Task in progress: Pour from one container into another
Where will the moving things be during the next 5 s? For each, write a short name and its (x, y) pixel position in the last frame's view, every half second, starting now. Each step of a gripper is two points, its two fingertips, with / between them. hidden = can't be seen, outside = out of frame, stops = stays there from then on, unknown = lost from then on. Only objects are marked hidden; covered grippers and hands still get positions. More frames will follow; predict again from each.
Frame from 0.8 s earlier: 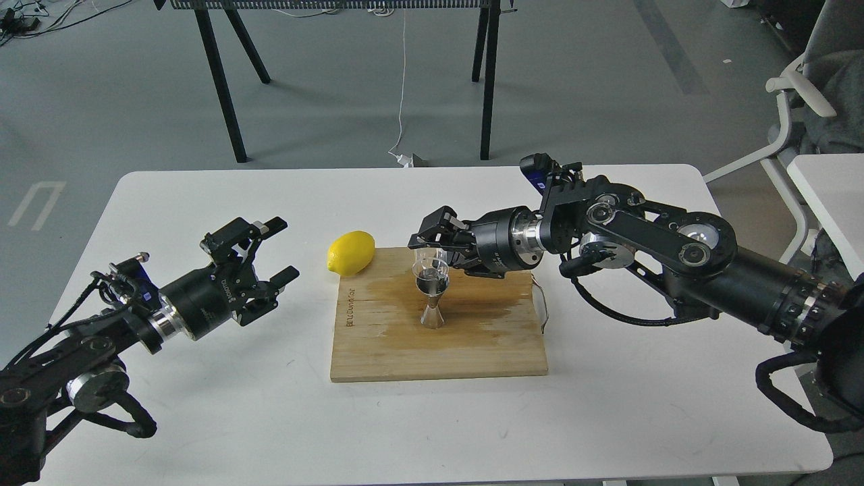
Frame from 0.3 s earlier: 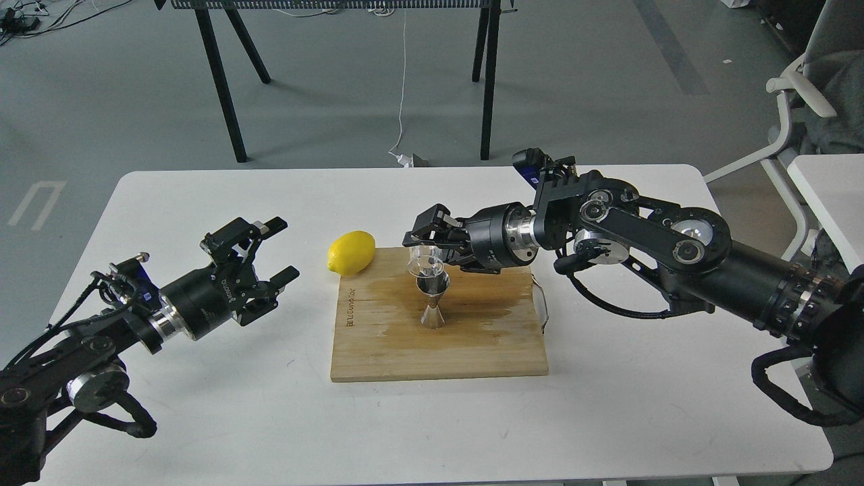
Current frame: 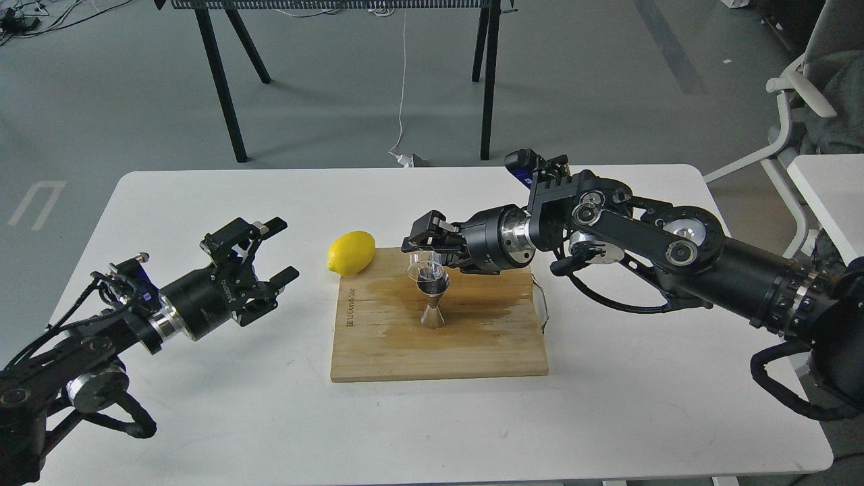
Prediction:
small clear glass cup: (427, 261) (424, 259) (424, 262) (423, 259) (416, 261) (420, 262) (427, 258) (499, 237) (573, 216) (647, 227) (674, 286)
robot's right gripper: (406, 244)/(427, 257) (403, 242)/(425, 255) (402, 248)/(425, 258) (401, 245)/(424, 254) (392, 247)/(417, 255) (396, 249)/(421, 255) (403, 243)/(428, 250) (413, 212)/(431, 232) (533, 164)/(520, 194) (659, 215)/(632, 229) (685, 278)/(658, 286)

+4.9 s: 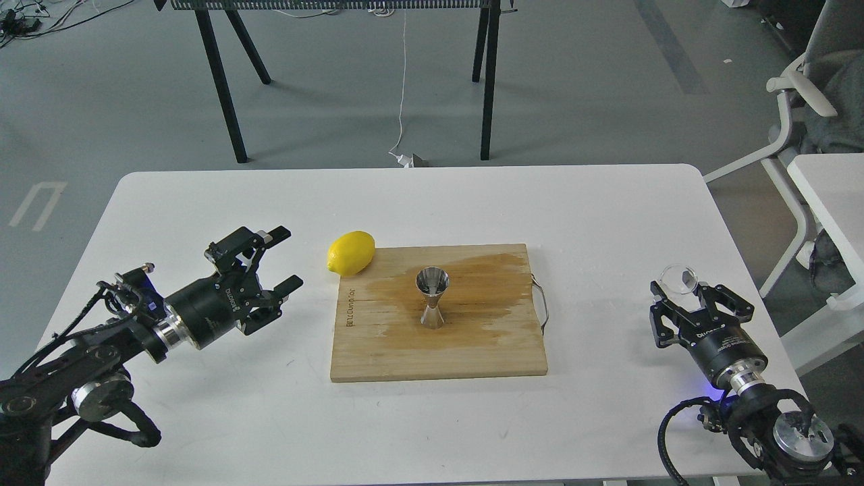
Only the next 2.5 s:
small clear glass cup: (678, 285) (655, 290) stops
robot's right gripper: (685, 275)/(658, 283) (663, 281)/(637, 288) (668, 285)/(639, 292) (673, 286)/(631, 296) (687, 297)/(637, 310) (758, 264)/(697, 284)

